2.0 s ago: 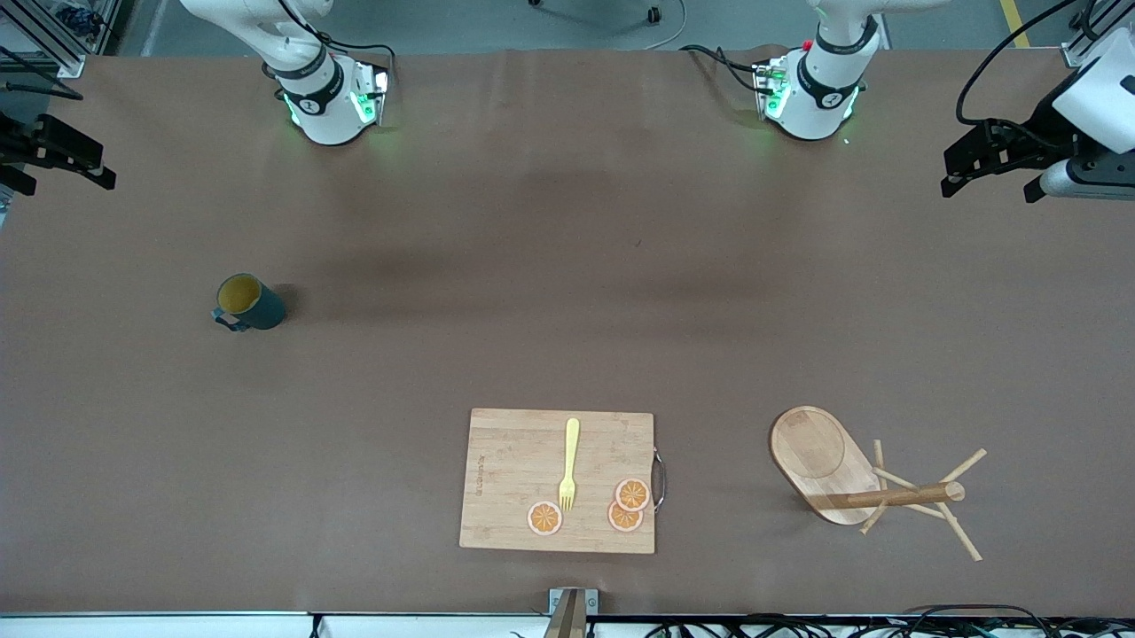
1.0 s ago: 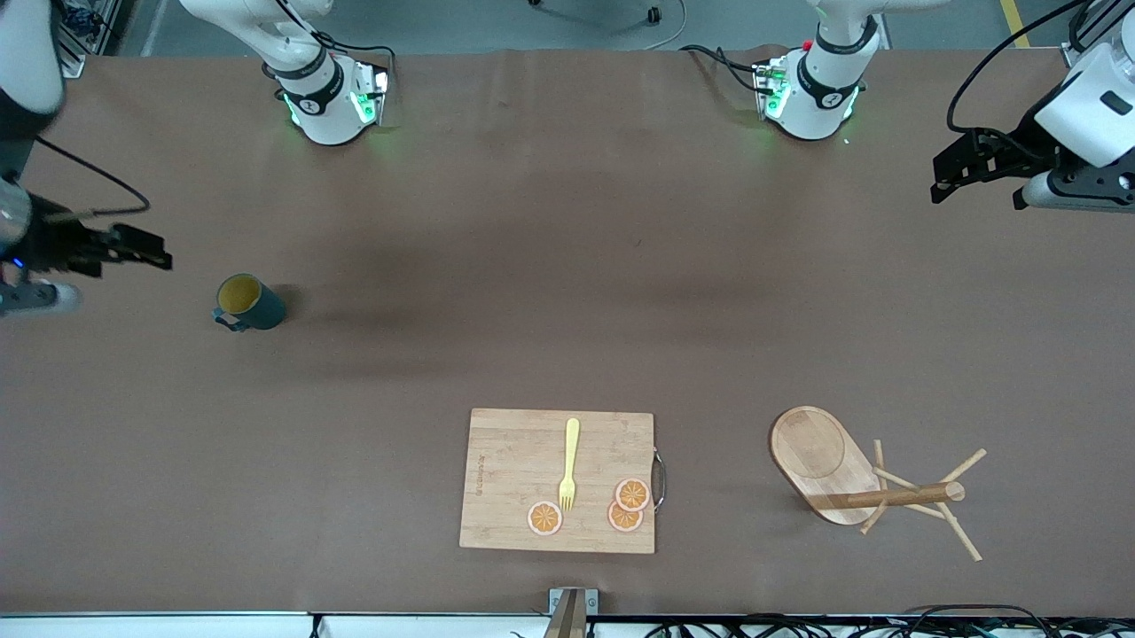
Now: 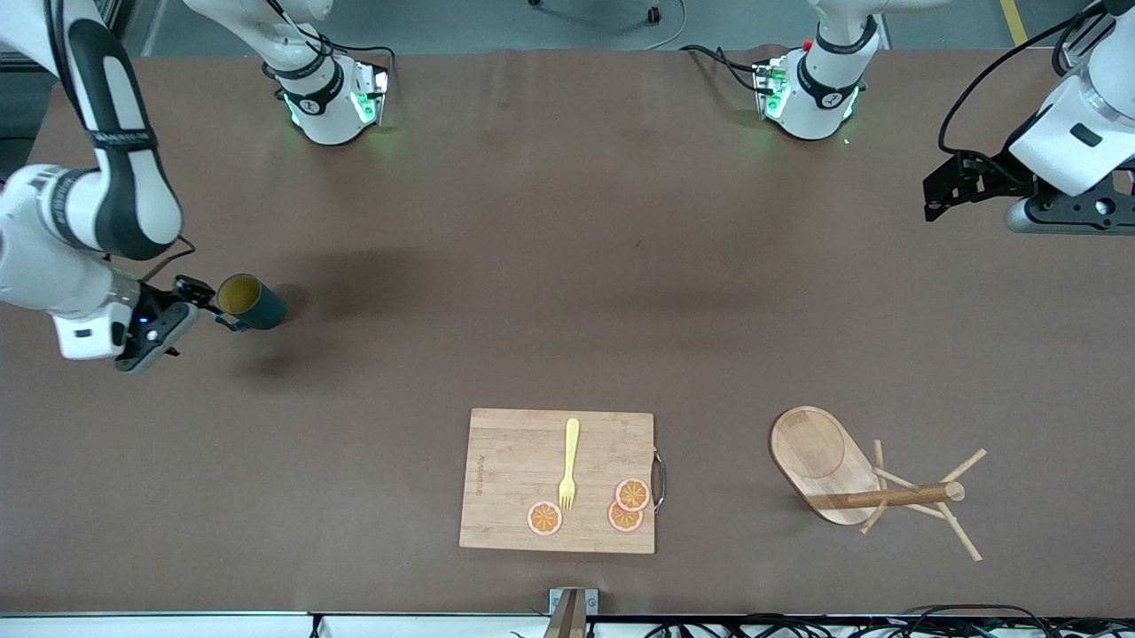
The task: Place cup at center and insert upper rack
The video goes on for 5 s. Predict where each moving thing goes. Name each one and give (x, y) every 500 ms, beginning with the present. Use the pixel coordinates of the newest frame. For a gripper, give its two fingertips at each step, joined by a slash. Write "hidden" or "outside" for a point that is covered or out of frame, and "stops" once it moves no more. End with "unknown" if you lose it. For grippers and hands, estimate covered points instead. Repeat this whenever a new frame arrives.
dark teal cup: (248, 303) (248, 303) (250, 303) (258, 303) (278, 298) (388, 281) (509, 265) (573, 275) (589, 284) stops
robot's left gripper: (930, 216)/(1006, 218) (910, 227)/(985, 228) (908, 228)/(983, 230) (904, 228)/(979, 230) (883, 228)/(958, 233) (877, 243)/(951, 248) (842, 251)/(913, 257) (805, 251)/(875, 253) (754, 254)/(820, 249) (708, 240)/(771, 230) (611, 225)/(666, 205)
robot's right gripper: (176, 349)/(214, 310) (205, 340)/(235, 302) (216, 328)/(239, 294) (237, 318)/(239, 315) (253, 313)/(254, 311) (365, 287)/(367, 286) (493, 254)/(495, 255) (558, 267)/(560, 268) (564, 276)/(579, 280) (500, 269)/(551, 274) (266, 293)/(325, 284)

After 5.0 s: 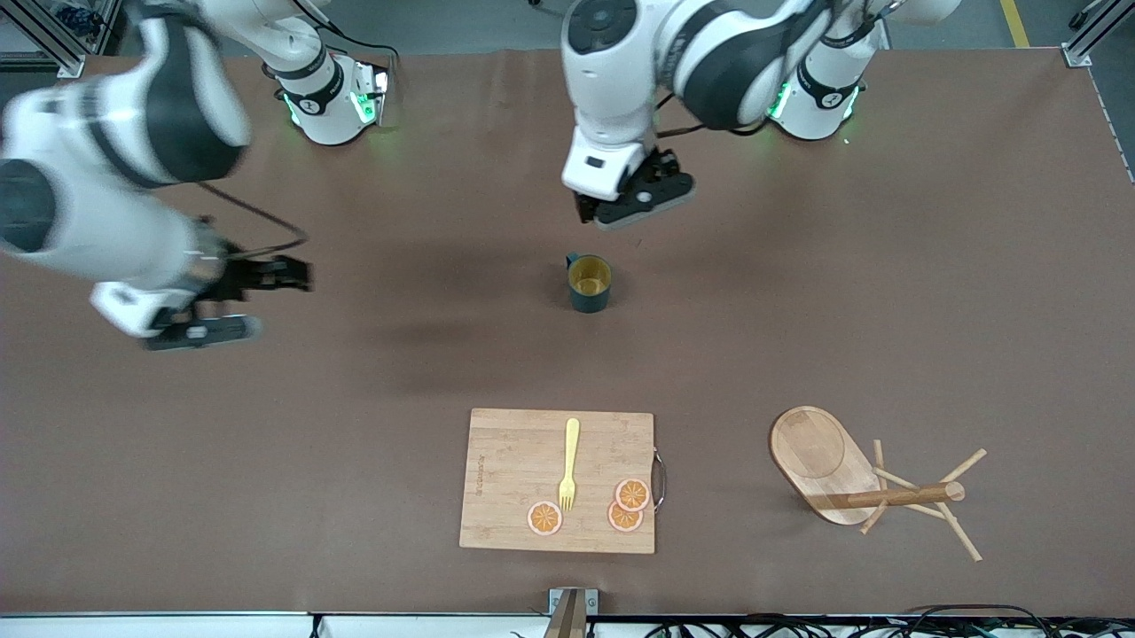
dark teal cup: (589, 284) (589, 284) (589, 284) (589, 284) (589, 284) (588, 289) (626, 307) (686, 329) (746, 362) (804, 412) (846, 446)
robot's left gripper: (605, 225)/(658, 205) (548, 226)/(588, 206) (541, 250)/(575, 233) (552, 263)/(583, 246) (566, 273)/(588, 259) (574, 275)/(584, 269) (563, 272)/(572, 265) (629, 277)/(638, 268) (744, 350)/(751, 340) (812, 402)/(814, 390) (874, 436)/(871, 423)
robot's right gripper: (247, 293)/(306, 284) (82, 281)/(151, 275) (59, 280)/(130, 276) (55, 269)/(124, 266) (65, 232)/(135, 228) (65, 211)/(137, 208) (49, 203)/(123, 200) (46, 202)/(120, 200) stops

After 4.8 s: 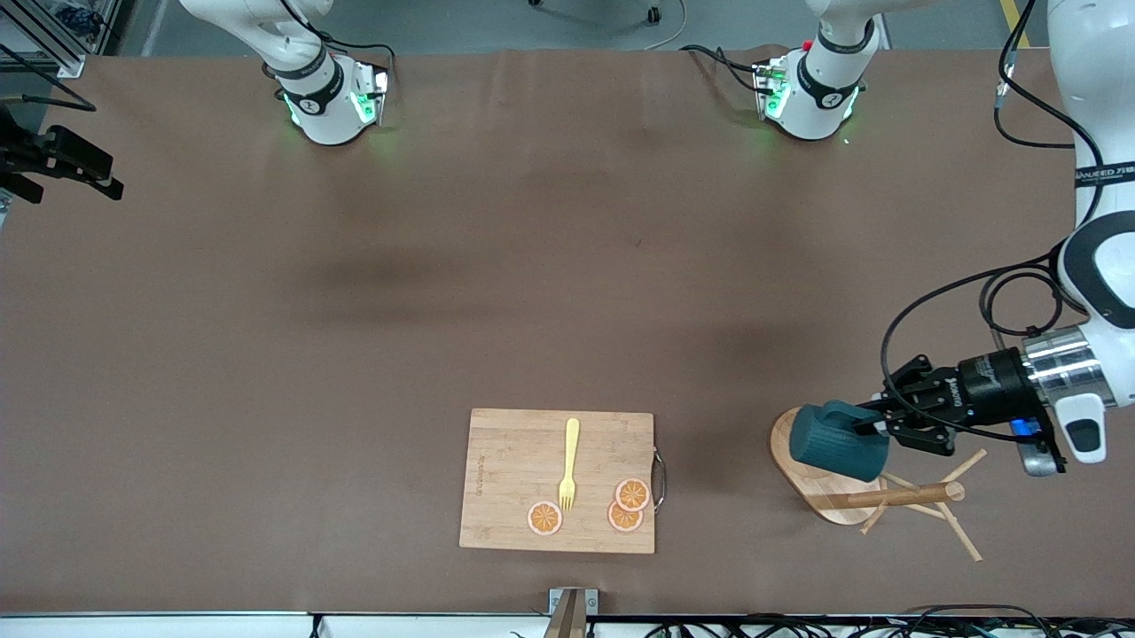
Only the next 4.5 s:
dark teal cup: (839, 440) (859, 460) (873, 472) stops
robot's left gripper: (859, 430)/(857, 417) (880, 448)/(876, 435) (899, 462)/(894, 449) (903, 464)/(897, 452) (917, 473)/(902, 437) (897, 403)/(918, 362) (914, 284)/(979, 268) (938, 228)/(1018, 228) (931, 196)/(1008, 197) (935, 192)/(1012, 194)

